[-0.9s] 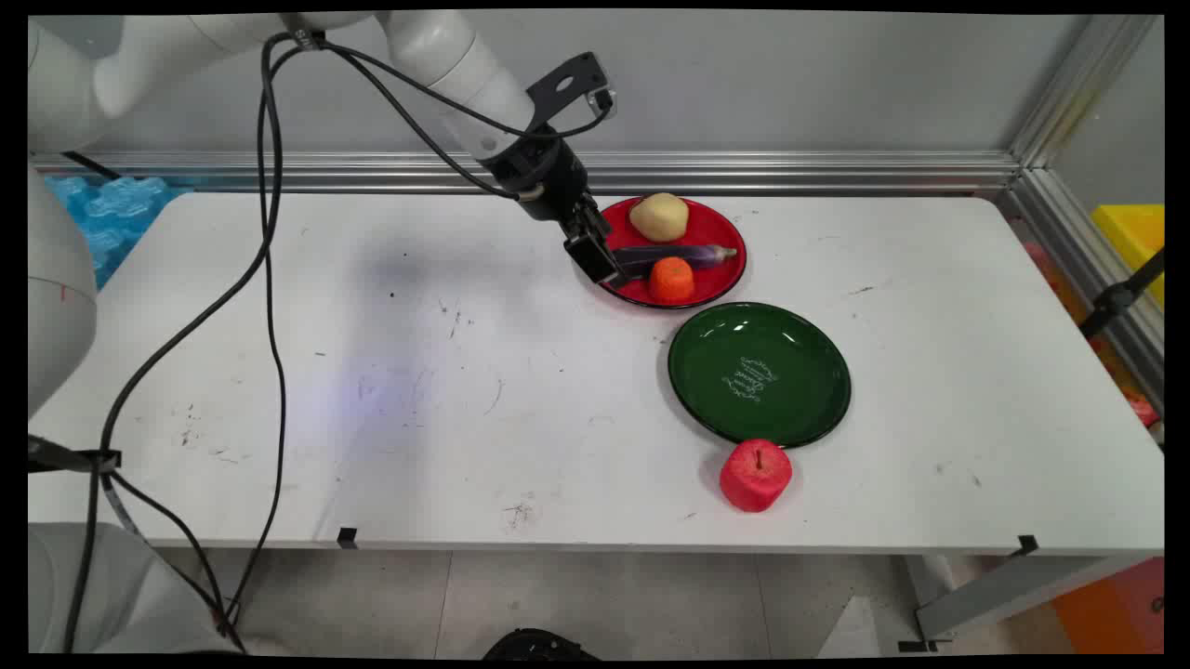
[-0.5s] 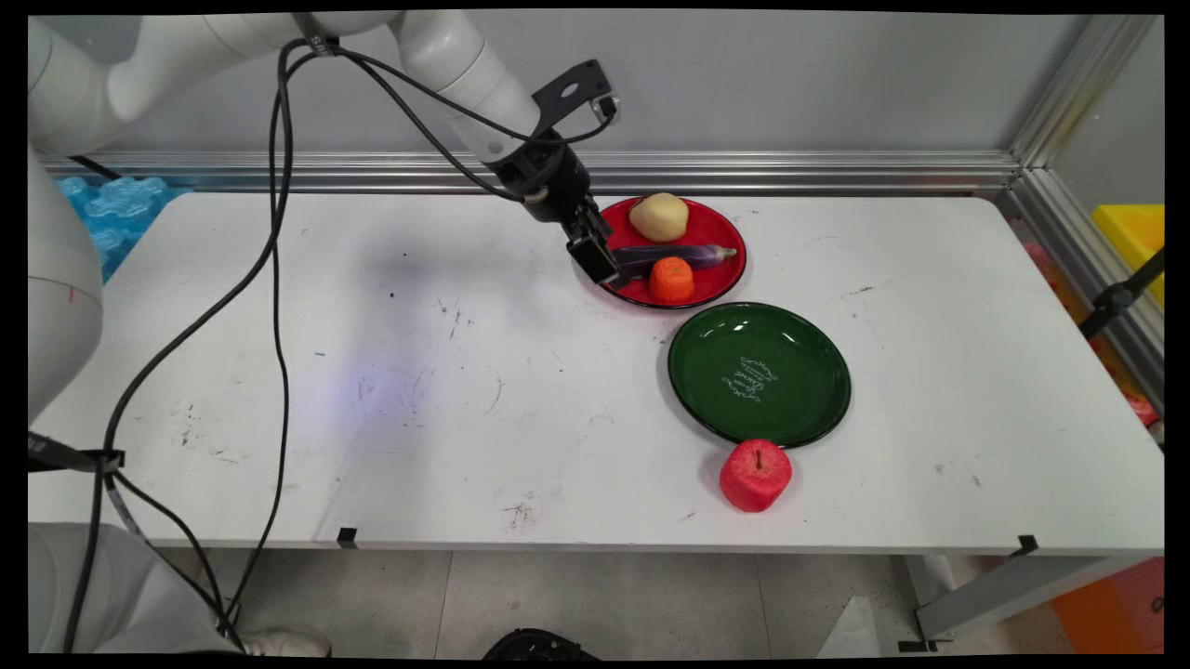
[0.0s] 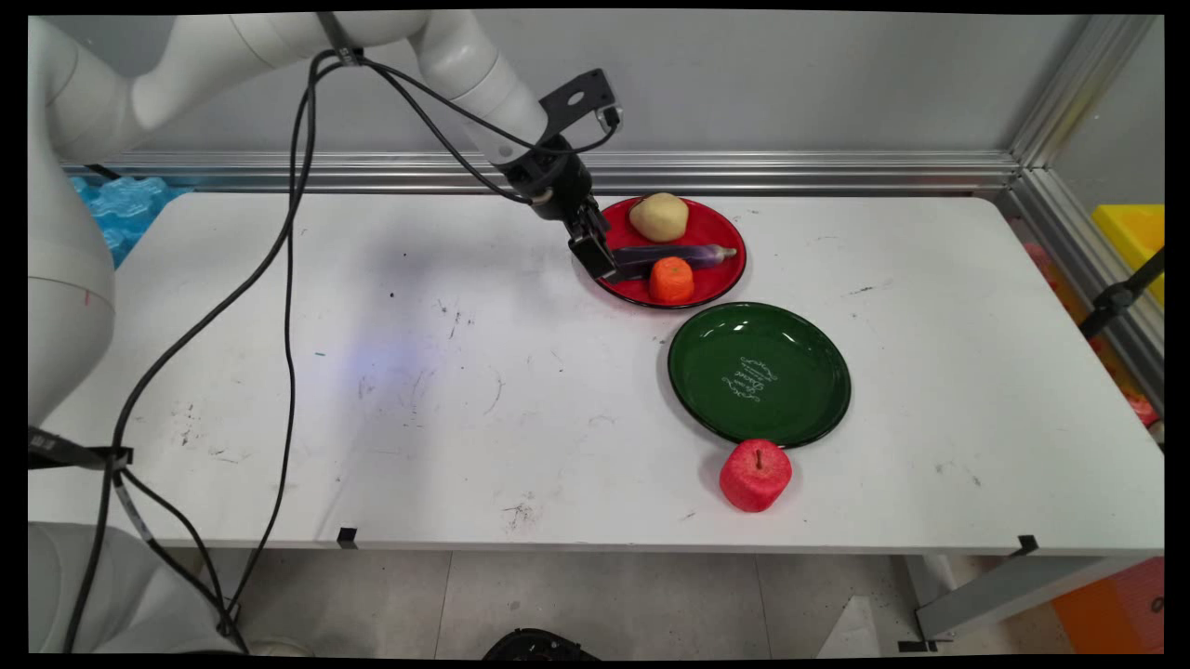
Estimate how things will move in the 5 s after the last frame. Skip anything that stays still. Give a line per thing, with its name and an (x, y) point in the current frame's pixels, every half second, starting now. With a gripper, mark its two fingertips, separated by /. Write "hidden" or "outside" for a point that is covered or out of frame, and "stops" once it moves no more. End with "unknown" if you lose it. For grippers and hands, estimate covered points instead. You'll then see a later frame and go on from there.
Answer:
purple eggplant: (667, 258) (667, 258) (667, 258) (667, 259) (668, 261) (672, 252) (682, 240) (708, 259) (738, 294) (744, 316) (749, 338)
black robot gripper: (604, 279)/(614, 262) (615, 279)/(619, 259) (620, 281)/(622, 253) (628, 282)/(625, 251) (629, 278)/(627, 255) (635, 268)/(630, 246) (649, 259)/(643, 236) (674, 280)/(666, 256) (703, 318)/(694, 293) (709, 339)/(701, 314) (715, 360)/(707, 334)

